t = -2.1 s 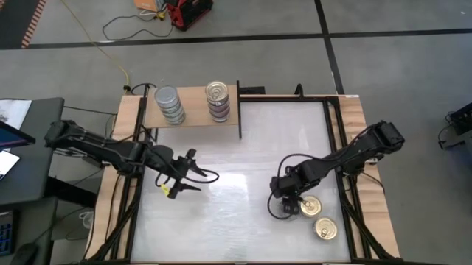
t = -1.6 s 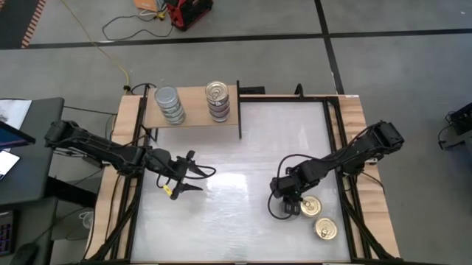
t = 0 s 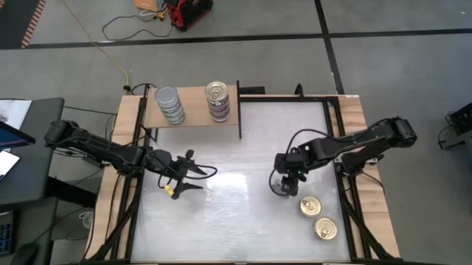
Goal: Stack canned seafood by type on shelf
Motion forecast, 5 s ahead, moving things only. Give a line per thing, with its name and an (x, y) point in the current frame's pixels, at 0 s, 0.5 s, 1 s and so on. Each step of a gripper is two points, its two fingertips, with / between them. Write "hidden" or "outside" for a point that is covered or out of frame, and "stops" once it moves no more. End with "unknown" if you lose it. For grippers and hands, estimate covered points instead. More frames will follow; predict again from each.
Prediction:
silver can with green label: (283, 188) hidden hidden (262, 177) (241, 167) (239, 167) (235, 164) (213, 145) (176, 117) (157, 98) (158, 82)
robot's left gripper: (207, 176)/(203, 188) (207, 170)/(204, 182) (203, 168)/(200, 180) (215, 164)/(214, 177) (229, 163)/(229, 176) (233, 158)/(233, 170) (233, 161)/(233, 167) (210, 145)/(212, 151) (160, 107)/(166, 113) (151, 98)/(156, 104) (145, 78)/(151, 85)
robot's right gripper: (283, 184)/(285, 174) (287, 195)/(293, 181) (288, 195)/(290, 186) (263, 182)/(264, 175) (241, 170)/(242, 163) (237, 172)/(238, 164) (234, 175)/(236, 165) (241, 171)/(246, 154) (246, 156)/(251, 140) (239, 150)/(246, 133) (232, 148)/(238, 130)

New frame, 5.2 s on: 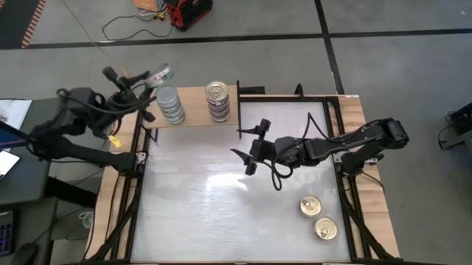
silver can with green label: (159, 76) (141, 73) (148, 83) (162, 90) (163, 91) (163, 93) stops
robot's left gripper: (151, 73)/(157, 81) (129, 67)/(136, 76) (143, 81)/(148, 89) (155, 86)/(158, 93) (159, 86)/(161, 94) (154, 85)/(156, 95) (156, 91)/(157, 102) (159, 90)/(160, 101) (158, 92)/(158, 103) (158, 91)/(159, 103) (175, 118)/(174, 131)
robot's right gripper: (231, 148)/(237, 130) (230, 150)/(235, 132) (228, 151)/(233, 132) (229, 151)/(234, 132) (229, 151)/(234, 132) (229, 151)/(234, 132) (228, 152)/(233, 133) (228, 152)/(233, 133) (228, 152)/(233, 133) (228, 153)/(233, 134) (236, 163)/(239, 144)

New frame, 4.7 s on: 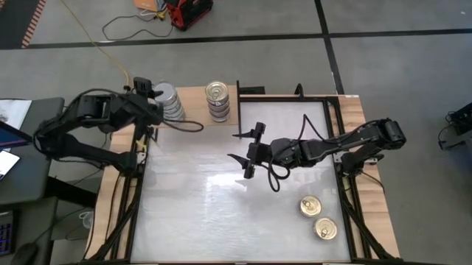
gold-lidded can: (310, 206) (310, 206) (310, 206) hidden hidden hidden (271, 191) (271, 191) (272, 191) (270, 183) (268, 179)
robot's left gripper: (162, 93)/(162, 104) (182, 148)/(178, 160) (201, 176)/(197, 187) (204, 187)/(199, 199) (203, 195)/(198, 208) (204, 191)/(200, 204) (213, 214)/(205, 226) (216, 203)/(210, 215) (208, 194)/(204, 205) (205, 192)/(201, 204) (203, 181)/(202, 193)
robot's right gripper: (229, 153)/(233, 134) (248, 178)/(250, 160) (292, 204)/(296, 188) (312, 210)/(318, 197) (288, 205)/(292, 191) (277, 192)/(281, 178) (274, 189)/(277, 177) (273, 185)/(274, 180) (276, 182)/(276, 182) (279, 169)/(279, 169) (281, 172)/(282, 166)

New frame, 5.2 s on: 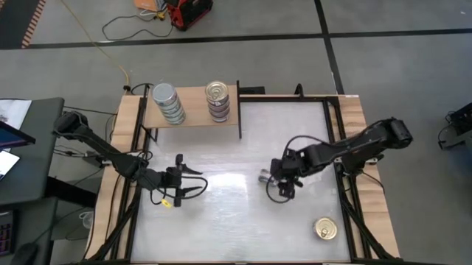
gold-lidded can: (268, 177) (270, 180) (270, 182) (245, 147) (223, 109) (224, 90) (217, 87) stops
robot's left gripper: (203, 175)/(203, 187) (203, 171)/(203, 183) (206, 178)/(204, 190) (203, 161)/(203, 173) (191, 168)/(189, 181) (189, 160)/(188, 173) (190, 151)/(190, 164) stops
robot's right gripper: (279, 184)/(280, 171) (271, 190)/(276, 174) (273, 187)/(274, 178) (250, 152)/(251, 143) (228, 113)/(228, 104) (228, 95)/(228, 85) (219, 94)/(216, 84) (223, 87)/(221, 77) (223, 92)/(219, 82) (221, 95)/(216, 85) (222, 98)/(218, 87)

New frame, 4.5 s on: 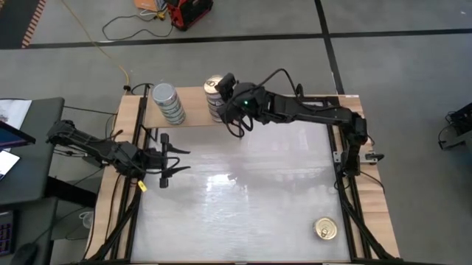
robot's left gripper: (190, 153)/(190, 166) (189, 152)/(189, 165) (189, 154)/(189, 166) (190, 155)/(189, 168) (190, 156)/(189, 168) (190, 156)/(189, 169) (186, 155)/(185, 167) (186, 155)/(185, 167) (186, 160)/(184, 172) (188, 166)/(185, 179) (186, 166)/(183, 179)
robot's right gripper: (221, 95)/(216, 85) (222, 98)/(218, 87) (223, 97)/(219, 86) (223, 97)/(218, 87) (224, 99)/(219, 88) (222, 98)/(217, 88) (220, 99)/(216, 88) (225, 122)/(224, 108) (246, 154)/(248, 141) (262, 183)/(263, 171) (274, 187)/(277, 177)

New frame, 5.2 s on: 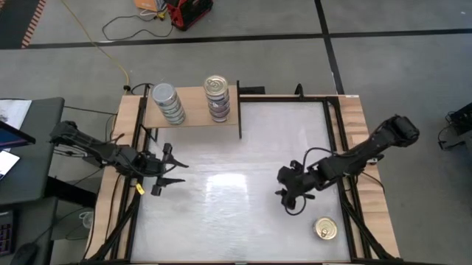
gold-lidded can: (325, 229) (325, 229) (325, 229) (324, 228) hidden hidden hidden (265, 178) (266, 176) (268, 171) (270, 167)
robot's left gripper: (188, 168)/(185, 180) (188, 161)/(186, 173) (185, 158)/(183, 171) (184, 165)/(180, 177) stops
robot's right gripper: (276, 192)/(279, 182) (286, 203)/(290, 194) (316, 230)/(319, 223) (325, 234)/(327, 227) (297, 212)/(299, 207) (268, 186)/(269, 180) (269, 175)/(271, 166) (268, 176)/(273, 167) (268, 172)/(270, 167) (268, 172)/(270, 168) (275, 163)/(275, 162)

